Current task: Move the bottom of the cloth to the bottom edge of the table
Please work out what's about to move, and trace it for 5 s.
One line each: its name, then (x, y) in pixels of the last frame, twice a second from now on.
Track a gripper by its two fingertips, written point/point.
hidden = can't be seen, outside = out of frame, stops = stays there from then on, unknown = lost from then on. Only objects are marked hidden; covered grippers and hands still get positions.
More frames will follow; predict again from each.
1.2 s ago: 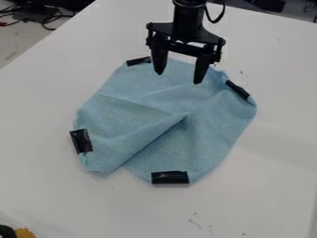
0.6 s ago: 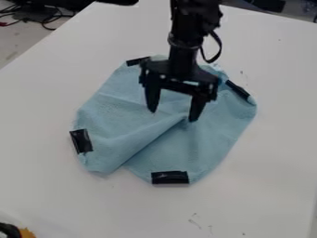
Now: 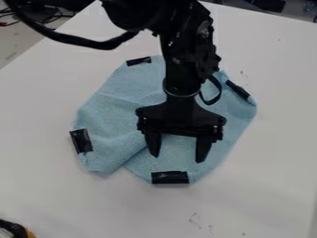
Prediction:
light blue cloth: (163, 118) (163, 118) (163, 118) (163, 118) (164, 120) (165, 123) (164, 120) (160, 116) (161, 123) (168, 144) (171, 157)
black robot gripper: (156, 157)/(199, 162) (159, 168)/(200, 173) (157, 164)/(197, 169) (154, 151)/(192, 157) (154, 158)/(192, 163) (160, 177)/(196, 179) (174, 170)/(188, 171) (169, 157)/(177, 157) (198, 164)/(204, 164) (204, 201)/(211, 200) (209, 223)/(215, 222)

